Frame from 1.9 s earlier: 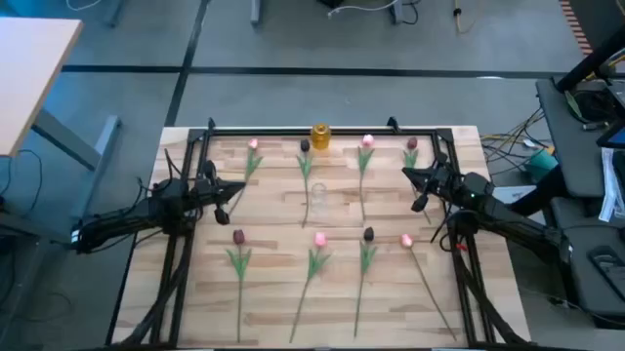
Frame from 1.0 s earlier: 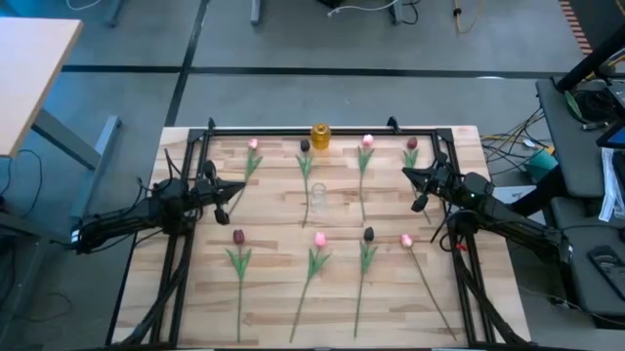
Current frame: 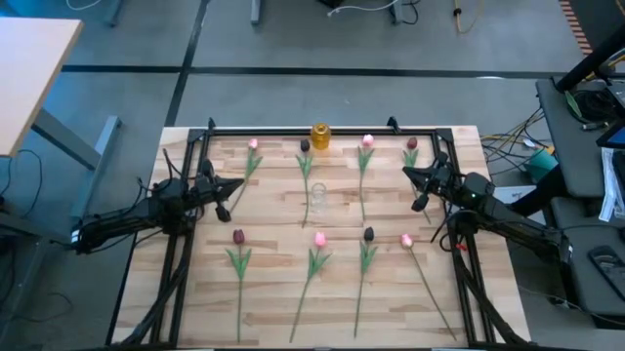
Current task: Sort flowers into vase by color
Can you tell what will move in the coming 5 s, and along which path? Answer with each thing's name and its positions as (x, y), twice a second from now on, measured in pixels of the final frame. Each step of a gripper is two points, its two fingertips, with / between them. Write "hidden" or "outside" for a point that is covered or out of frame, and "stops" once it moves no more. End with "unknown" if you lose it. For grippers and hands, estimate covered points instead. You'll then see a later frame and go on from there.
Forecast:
dark red tulip: (413, 176) (413, 176) (413, 176) (413, 176) (413, 176) (413, 176) (413, 172) (392, 132) (360, 93) (336, 80) (328, 79)
robot's left gripper: (244, 181)/(244, 181) (243, 179)/(243, 179) (243, 179)/(243, 179) (242, 176)/(242, 176) (237, 167)/(237, 167) stops
robot's right gripper: (400, 170)/(400, 170) (404, 164)/(404, 164) (405, 160)/(405, 159) (409, 170)/(409, 170) (412, 163)/(418, 162) (406, 161)/(416, 159) (409, 161)/(413, 160) (395, 133)/(395, 133) (358, 78)/(358, 78) (337, 73)/(337, 73) (328, 72)/(328, 72)

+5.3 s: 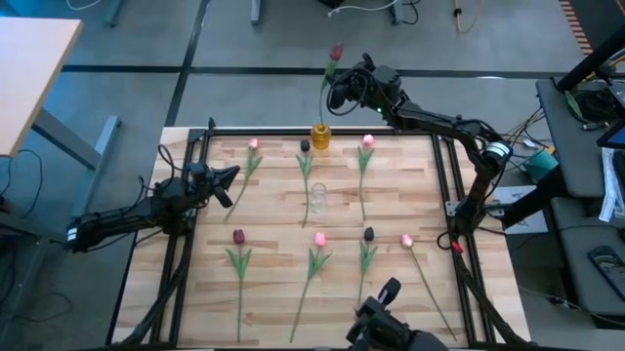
dark red tulip: (327, 82) (329, 98) (328, 101) (323, 99) (316, 95) (320, 95) (323, 94) stops
pink tulip: (246, 176) (246, 176) (246, 176) (246, 176) (246, 176) (246, 176) (246, 176) (246, 176) (246, 176) (259, 152) (272, 128)
robot's left gripper: (240, 169)/(240, 169) (241, 170)/(241, 170) (242, 171)/(242, 171) (243, 170)/(243, 170) (245, 169)/(245, 169) (253, 175)/(253, 175) (255, 177)/(255, 177) (247, 168)/(250, 169) (246, 168)/(253, 170) (255, 160)/(255, 160) (272, 123)/(272, 123)
robot's right gripper: (327, 76)/(327, 76) (328, 94)/(328, 94) (328, 97)/(329, 97) (329, 103)/(335, 99) (334, 108)/(337, 105) (355, 126)/(355, 125) (366, 144)/(366, 144) (373, 150)/(373, 150) (373, 151)/(373, 151) (371, 149)/(372, 149) (370, 146)/(370, 146)

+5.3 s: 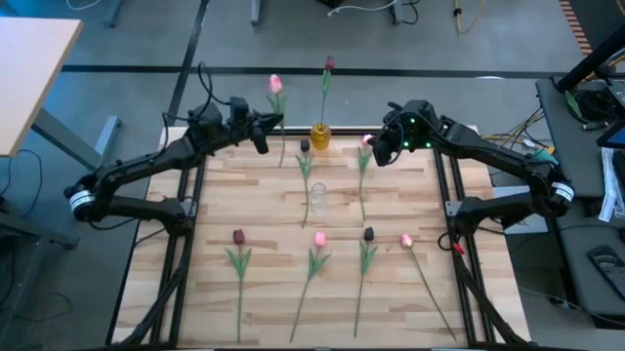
pink tulip: (280, 114) (296, 128) (311, 141) (324, 155) (328, 167) (335, 181) (333, 196) stops
robot's left gripper: (284, 116)/(284, 116) (306, 132)/(306, 132) (318, 144)/(318, 144) (329, 157)/(329, 157) (331, 166)/(331, 168) (329, 167)/(329, 172) (310, 160)/(311, 164) (298, 153)/(298, 153) (295, 152)/(295, 152) (293, 147)/(293, 147) (291, 146)/(291, 146)
robot's right gripper: (367, 141)/(367, 141) (366, 140)/(366, 140) (366, 140)/(366, 140) (366, 140)/(366, 140) (366, 140)/(366, 140) (366, 140)/(366, 140) (369, 148)/(369, 148) (371, 196)/(371, 196) (379, 234)/(380, 234) (370, 255)/(379, 254) (361, 264)/(369, 263)

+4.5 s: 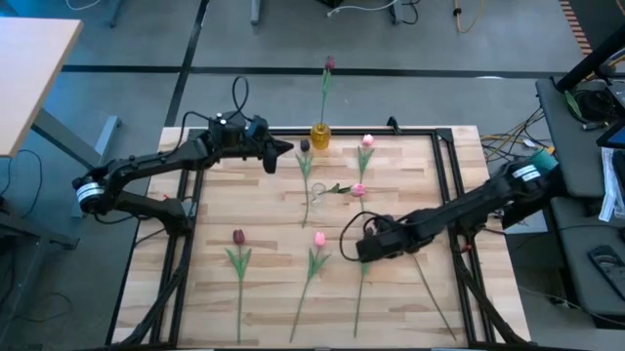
black tulip: (363, 276) (362, 276) (376, 254) (382, 182) (373, 124) (355, 110) (338, 97) (323, 87) (324, 98) (322, 106) (316, 109)
robot's left gripper: (293, 147)/(293, 147) (291, 146)/(291, 146) (291, 145)/(291, 145) (290, 134)/(290, 134) (290, 130)/(290, 130) stops
robot's right gripper: (370, 255)/(379, 254) (361, 264)/(369, 263) (371, 247)/(371, 247) (384, 171)/(384, 171) (369, 112)/(369, 112) (340, 82)/(340, 82) (324, 78)/(324, 77) (322, 82)/(322, 82) (323, 93)/(324, 93) (321, 101)/(325, 96) (324, 99)/(328, 94)

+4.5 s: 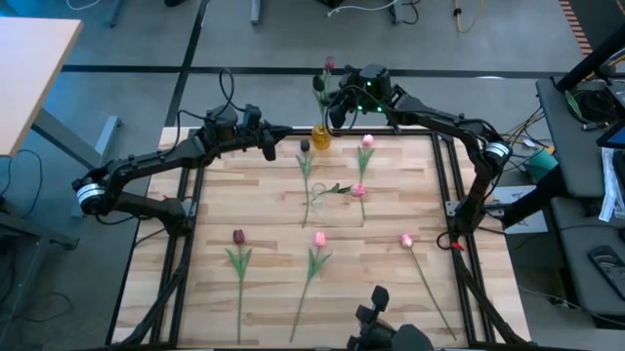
black tulip: (322, 106) (316, 109) (310, 111) (305, 113) stops
pink tulip: (363, 174) (363, 174) (363, 174) (363, 174) (363, 174) (363, 174) (363, 174) (363, 174) (365, 159) (350, 114) (321, 114)
robot's right gripper: (321, 101)/(325, 96) (324, 99)/(328, 94) (339, 95)/(340, 93) (364, 144)/(364, 144) (380, 175)/(382, 174) (387, 192)/(395, 189) (364, 166)/(373, 166) (360, 165)/(367, 163) (361, 155)/(361, 155) (345, 111)/(345, 111) (319, 116)/(319, 115)

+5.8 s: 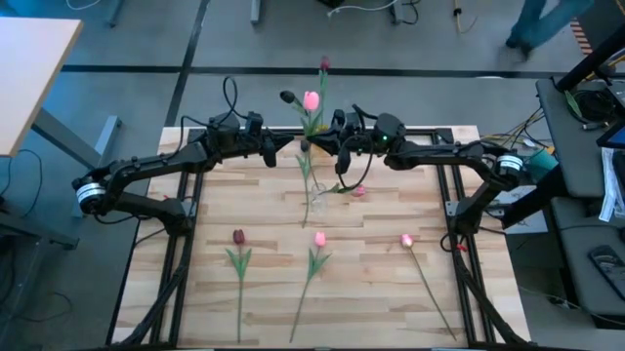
pink tulip: (311, 134) (310, 150) (311, 166) (311, 169) (305, 169) stops
robot's left gripper: (294, 138)/(294, 138) (294, 139)/(294, 139) (294, 140)/(294, 140) (295, 144)/(295, 144) (286, 162)/(286, 162) (263, 220)/(263, 220) (235, 258)/(235, 257) (235, 250)/(241, 249) (234, 248)/(240, 246) (237, 249)/(242, 248) (250, 230)/(250, 230)
robot's right gripper: (308, 136)/(308, 136) (307, 150)/(307, 150) (308, 159)/(308, 152) (321, 163)/(321, 157) (336, 153)/(337, 147) (344, 149)/(345, 148) (346, 144)/(347, 143) stops

